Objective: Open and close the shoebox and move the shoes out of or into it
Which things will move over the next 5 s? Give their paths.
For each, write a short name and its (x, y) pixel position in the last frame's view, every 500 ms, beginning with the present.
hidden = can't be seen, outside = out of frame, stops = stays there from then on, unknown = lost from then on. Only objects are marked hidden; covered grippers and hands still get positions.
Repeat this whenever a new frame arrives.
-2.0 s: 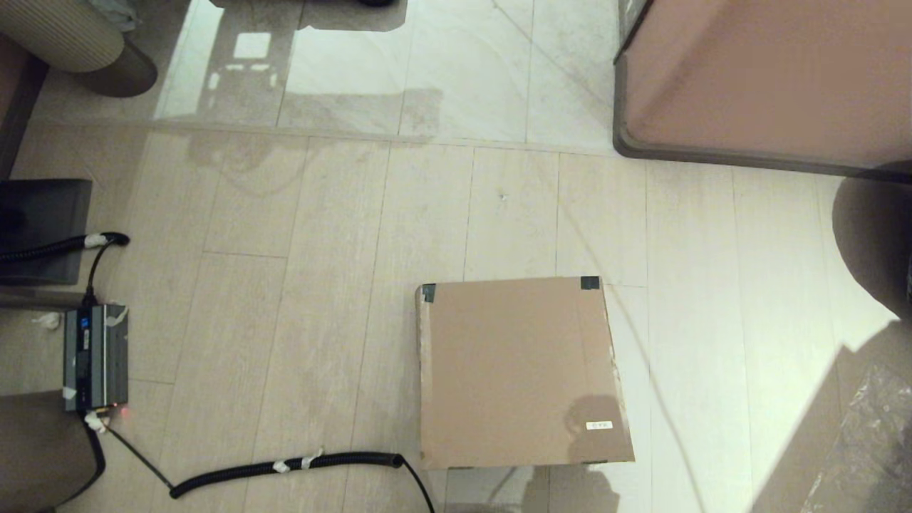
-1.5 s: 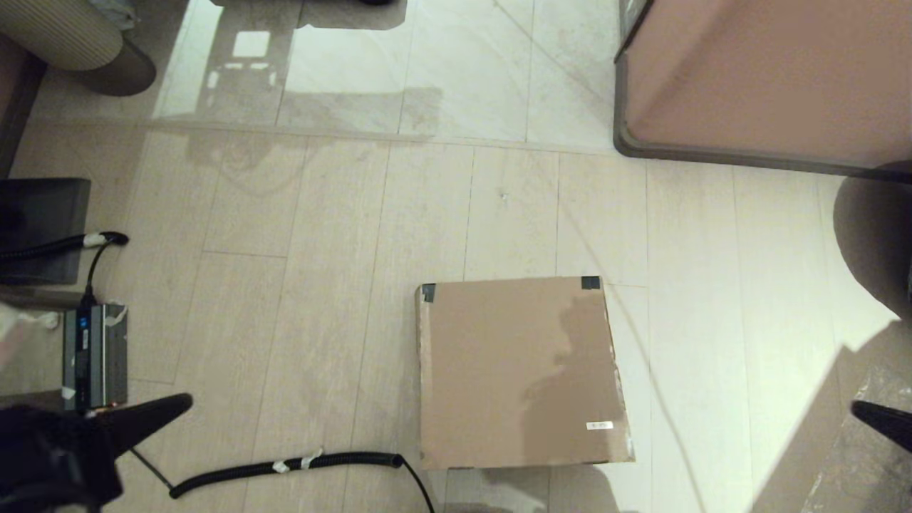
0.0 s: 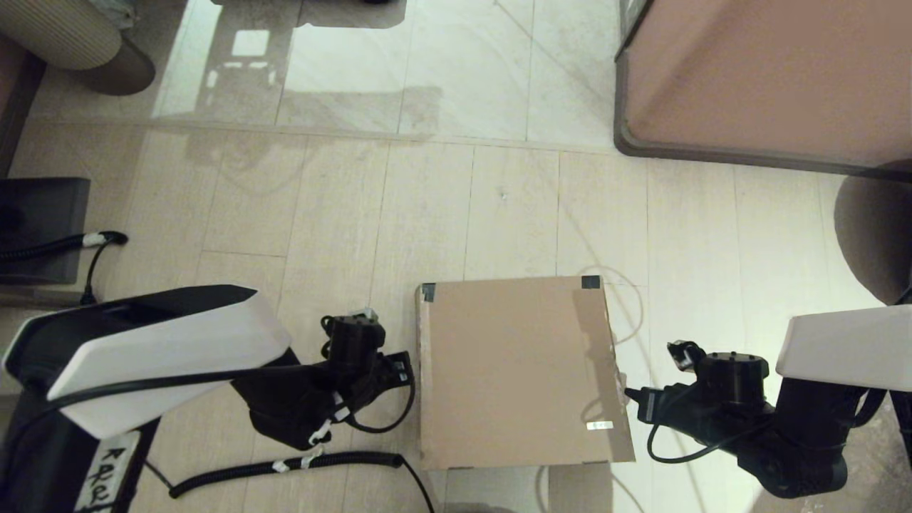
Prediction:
brown cardboard shoebox with hinged lid: (520, 373) (521, 375) (525, 383) (529, 388) (532, 390) (535, 389) (531, 369) (535, 316) (522, 268) (515, 304) (514, 306)
robot's left gripper: (391, 369) (413, 375) (418, 375) (412, 355) (408, 342) (365, 313) (323, 314) (310, 322) (287, 343) (215, 378) (118, 435)
robot's right gripper: (637, 395) (626, 404) (625, 431) (634, 434) (654, 445) (656, 440) (656, 389) (675, 286) (671, 221) (619, 329) (594, 357)

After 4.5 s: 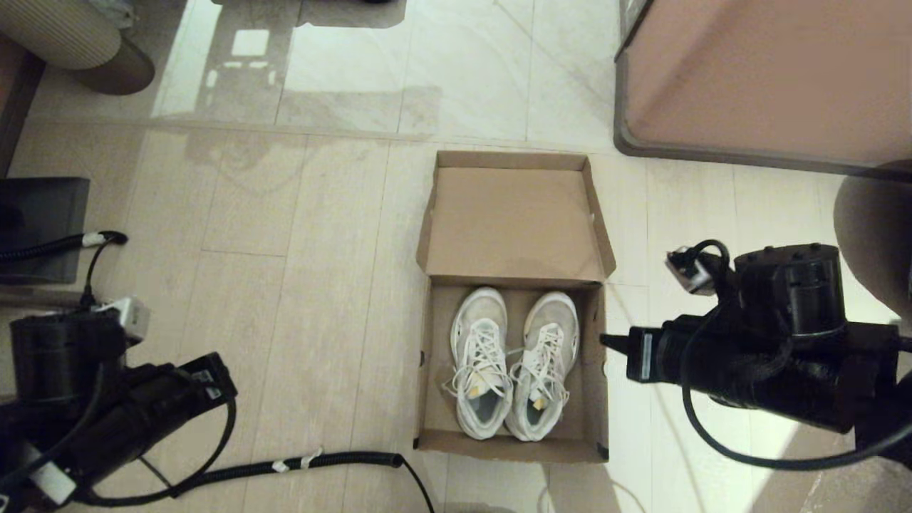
white left-foot sneaker: (482, 363) (482, 363) (482, 363) (482, 363) (482, 363) (482, 363) (482, 363) (482, 362) (493, 357) (510, 351) (576, 298)
white right-foot sneaker: (543, 366) (543, 366) (543, 366) (543, 366) (543, 366) (543, 366) (543, 366) (540, 367) (554, 362) (578, 352) (656, 310)
robot's left gripper: (208, 381) (112, 441) (83, 499) outside outside outside outside outside outside outside outside
robot's right gripper: (618, 337) (593, 359) (572, 405) (530, 429) (522, 433) (516, 413) (511, 392) (506, 389) (518, 392) (545, 376) (623, 330)

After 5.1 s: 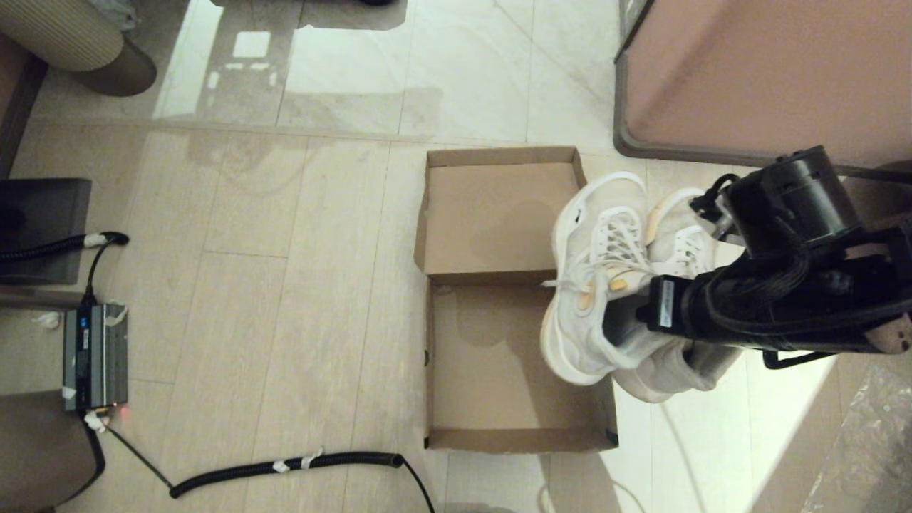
white left-foot sneaker: (597, 281) (700, 270) (713, 278) (678, 278) (670, 279) (670, 279) (670, 279) (670, 279) (670, 280) (670, 286) (670, 303)
white right-foot sneaker: (680, 296) (780, 291) (781, 295) (734, 290) (721, 291) stops
robot's right gripper: (654, 312) (758, 300) (759, 304) (715, 296) (718, 307) (772, 311) (838, 401) (765, 334) (699, 321) (687, 330) (701, 371)

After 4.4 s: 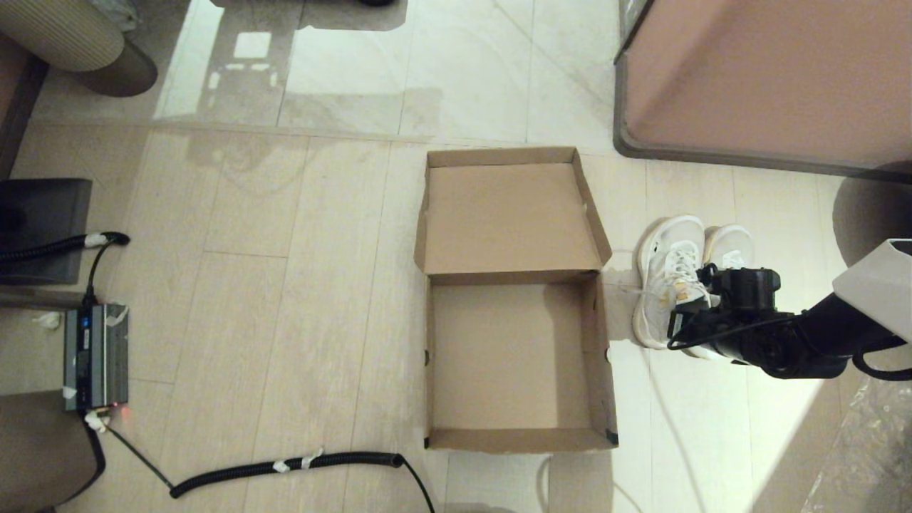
white left-foot sneaker: (670, 282) (670, 300) (671, 317) (671, 333) (671, 333) (671, 333) (669, 332) (662, 328) (654, 321) (648, 310) (648, 308)
robot's right gripper: (687, 326) (697, 363) (725, 389) (735, 378) (740, 372) (738, 364) (732, 364) (730, 362) (704, 340) (701, 319) (706, 311)

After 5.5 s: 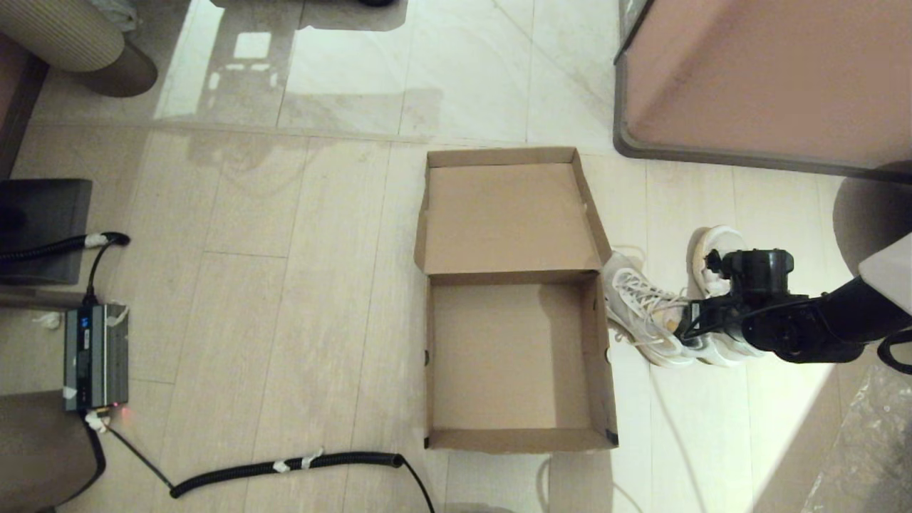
white left-foot sneaker: (648, 309) (648, 309) (649, 309) (652, 311) (658, 316) (660, 318) (661, 318) (661, 318) (686, 329) (716, 344) (672, 358)
white right-foot sneaker: (724, 296) (722, 298) (722, 298) (723, 298) (725, 300) (726, 304) (726, 308) (727, 313) (751, 337) (780, 367) (736, 369)
robot's right gripper: (716, 310) (727, 312) (733, 323) (728, 339) (746, 346) (737, 336) (725, 339) (723, 344) (733, 377) (793, 393) (812, 400)

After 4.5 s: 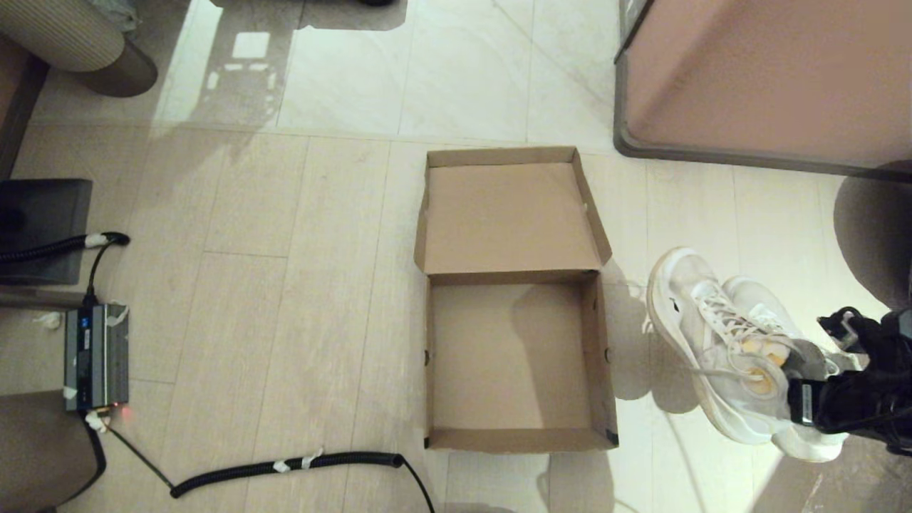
white left-foot sneaker: (718, 345) (669, 358) (619, 372) (569, 383) (516, 360) (488, 349) (491, 353) stops
white right-foot sneaker: (782, 369) (732, 369) (682, 369) (632, 368) (582, 346) (556, 338) (556, 343) (556, 349) stops
robot's right gripper: (796, 394) (808, 399) (740, 416) (651, 422) (572, 391) (549, 376) (553, 379) (557, 383) (558, 385) (586, 391) (650, 417)

